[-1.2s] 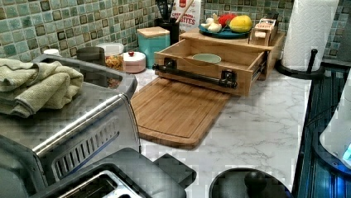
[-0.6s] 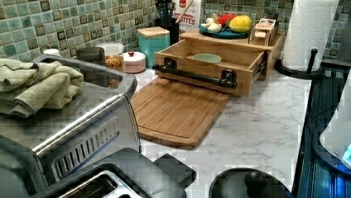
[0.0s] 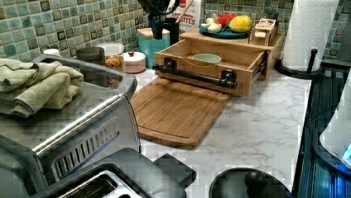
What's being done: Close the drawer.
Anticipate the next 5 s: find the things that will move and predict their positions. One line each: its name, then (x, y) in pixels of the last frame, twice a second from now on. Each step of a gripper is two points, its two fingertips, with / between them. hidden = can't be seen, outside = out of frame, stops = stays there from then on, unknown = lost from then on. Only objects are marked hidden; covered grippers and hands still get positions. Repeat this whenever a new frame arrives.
wooden drawer with black handle: (210, 65) (210, 65) (210, 65) (210, 65) (210, 65) (212, 64) (215, 61) (221, 56) (228, 51) stops
black robot gripper: (156, 39)/(160, 39) (159, 59)/(163, 59) (171, 83)/(174, 83) (179, 90)/(183, 91) (178, 92)/(182, 93) (183, 89)/(187, 89) (190, 82)/(194, 83) (196, 76)/(200, 77) (207, 68)/(210, 68) stops

